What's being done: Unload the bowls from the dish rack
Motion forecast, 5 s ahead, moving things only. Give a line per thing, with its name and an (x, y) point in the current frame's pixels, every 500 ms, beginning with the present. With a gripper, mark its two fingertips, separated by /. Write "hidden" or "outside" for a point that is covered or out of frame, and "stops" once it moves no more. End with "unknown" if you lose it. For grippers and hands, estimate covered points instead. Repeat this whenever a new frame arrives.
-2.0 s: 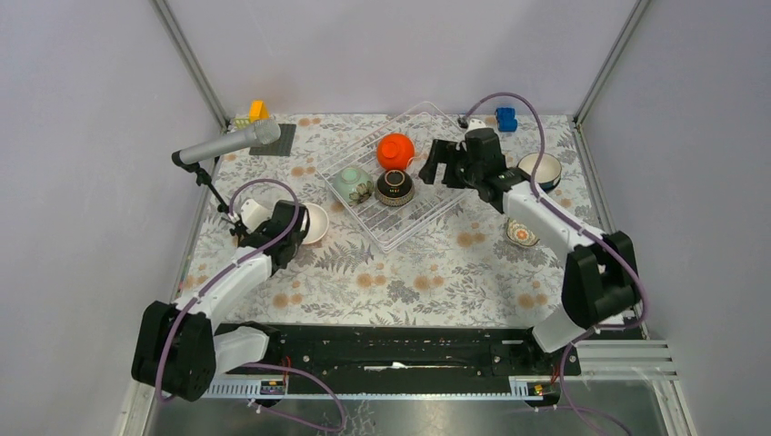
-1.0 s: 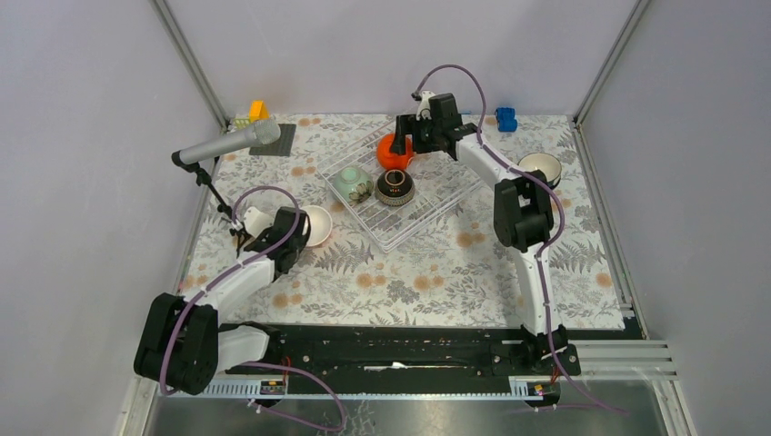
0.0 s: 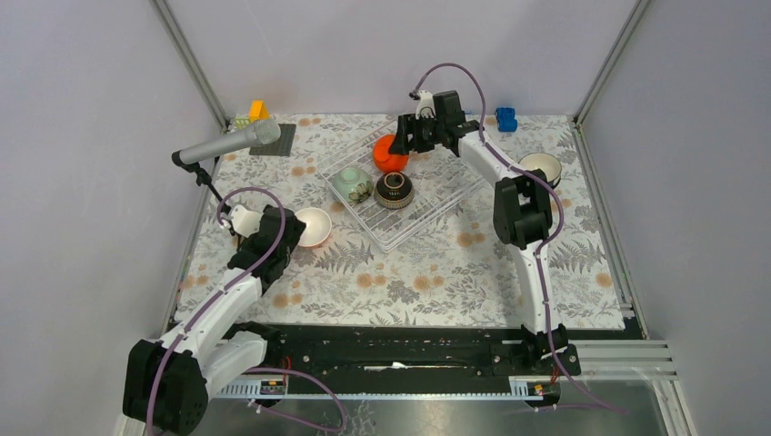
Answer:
robot's right gripper: (388, 152)/(404, 149) (385, 152)/(391, 151) (378, 154)/(384, 153) (386, 157)/(396, 154) (389, 157)/(400, 153) (393, 154)/(405, 150) (393, 150)/(405, 145) (377, 171)/(389, 161) (379, 172)/(389, 160) (378, 176)/(386, 167) (380, 171)/(380, 171)

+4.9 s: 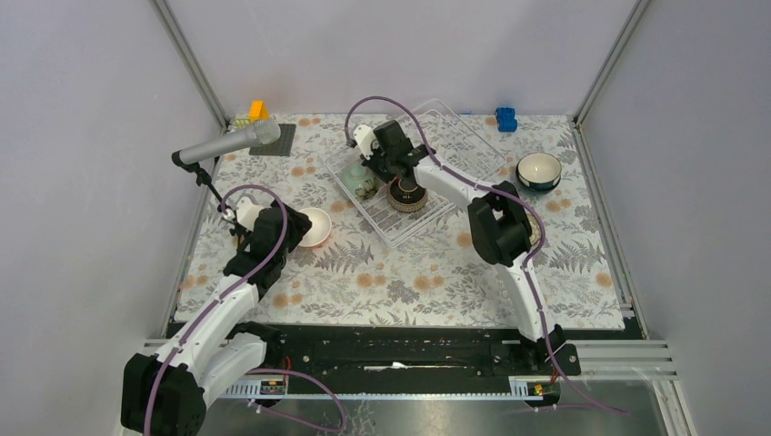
orange bowl: hidden hidden (372, 206) (360, 222) (346, 237) hidden hidden (331, 222) (317, 219) (316, 223) (314, 225)
robot's left gripper: (288, 234)/(304, 215) (298, 230)/(315, 213) (312, 213)/(333, 198) (320, 204)/(342, 195) (325, 219)/(343, 213) (336, 227)/(345, 226) (333, 228)/(333, 228) (313, 228)/(313, 228) (290, 226)/(290, 226) (290, 233)/(293, 230) (283, 232)/(297, 217)
robot's right gripper: (379, 171)/(379, 171) (383, 156)/(383, 156) (383, 201)/(383, 201) (366, 252)/(366, 252) (356, 265)/(356, 265) (352, 263)/(352, 263) (350, 272)/(352, 238) (362, 244)/(380, 208) (393, 213)/(423, 189) (402, 209)/(435, 189) (407, 212)/(441, 194)

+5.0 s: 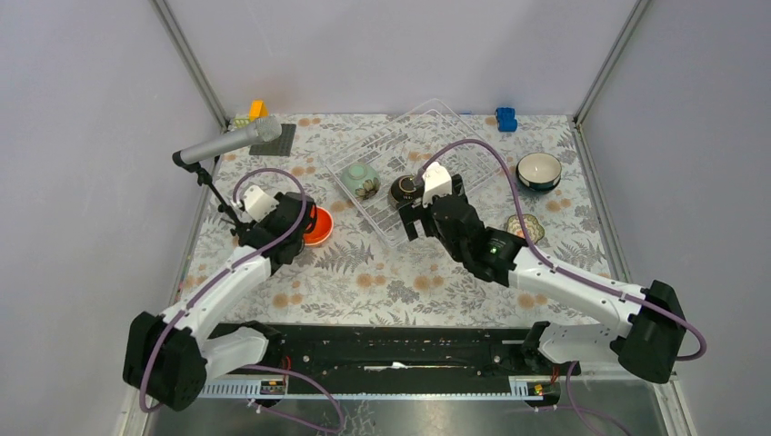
dark brown bowl with tan interior: (408, 193) (408, 193) (408, 193) (408, 193) (408, 193) (403, 196) (389, 205) stops
robot's left gripper: (282, 230)/(297, 214) (305, 230)/(329, 213) (323, 225)/(351, 213) (330, 218)/(356, 211) (333, 207)/(358, 197) (339, 221)/(363, 214) stops
robot's right gripper: (406, 212)/(441, 194) (400, 205)/(436, 198) (397, 193)/(434, 190) (400, 167)/(435, 167) (404, 172)/(430, 171) (407, 181)/(419, 180) (388, 193)/(408, 191) (388, 197)/(416, 197) (384, 193)/(408, 197) (379, 194)/(401, 199) (384, 196)/(401, 201)

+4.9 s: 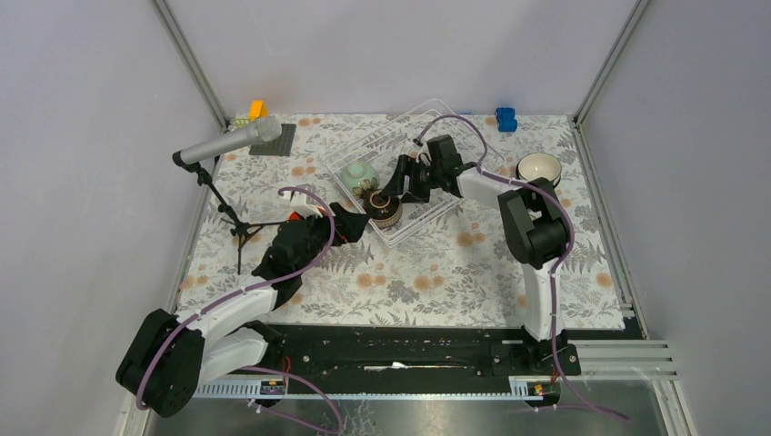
dark brown bowl with tan interior: (383, 208) (396, 199) (412, 190) hidden hidden hidden hidden (463, 183) (478, 197) (490, 213) (484, 225)
robot's right gripper: (382, 195)/(399, 201) (394, 192)/(413, 195) (407, 183)/(432, 180) (409, 185)/(433, 176) (401, 192)/(427, 179) (403, 193)/(412, 188) (399, 198)/(400, 198) (409, 179)/(410, 178) (453, 209)/(454, 209) (471, 214)/(472, 214) (463, 227)/(467, 226)

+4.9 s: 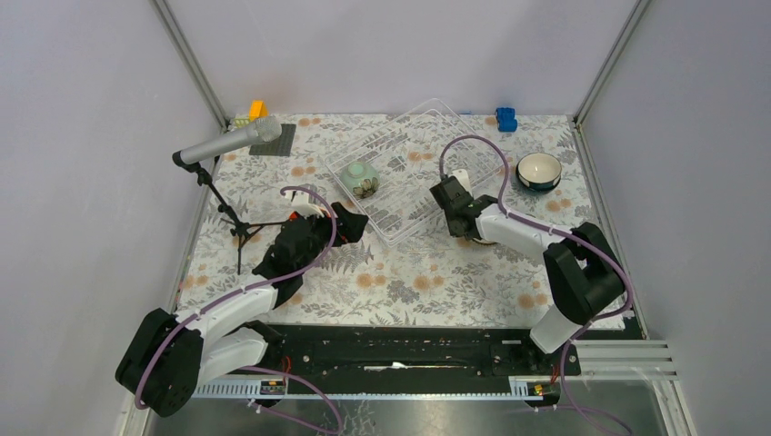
pale green bowl: (359, 179) (359, 179) (359, 179) (359, 179) (359, 179) (359, 179) (359, 179) (366, 182) (389, 176) hidden hidden
robot's left gripper: (341, 219)/(366, 216) (341, 219)/(367, 216) (338, 218)/(364, 214) (327, 214)/(354, 208) stops
robot's right gripper: (464, 227)/(466, 226) (462, 216)/(479, 213) (402, 175)/(429, 166) (363, 160)/(392, 157) (360, 162)/(387, 165) (363, 167)/(388, 177) (357, 167)/(379, 179) (366, 170)/(385, 181) (389, 165)/(414, 167) (395, 173)/(422, 164) (393, 176)/(422, 163)

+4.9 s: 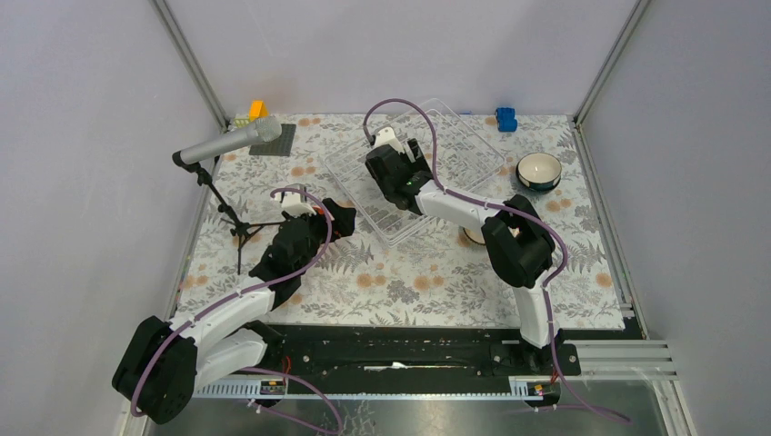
pale green bowl: hidden hidden (407, 176) (409, 178) hidden hidden (447, 230) (444, 235) (437, 242) stops
robot's left gripper: (326, 214)/(354, 208) (326, 214)/(354, 208) (326, 214)/(354, 209) (327, 215)/(354, 209) (331, 217)/(358, 212) (333, 217)/(360, 213) (333, 217)/(360, 213) (333, 217)/(360, 213) (332, 217)/(359, 213) (305, 213)/(334, 202) (302, 213)/(334, 207)
robot's right gripper: (393, 175)/(421, 163) (387, 182)/(413, 168) (393, 184)/(399, 180) (394, 189)/(394, 189) (394, 185)/(394, 185) (414, 216)/(414, 216) (428, 237)/(428, 237) (428, 244)/(428, 244) (415, 246)/(434, 230) (448, 205)/(484, 200) (508, 209)/(541, 218)

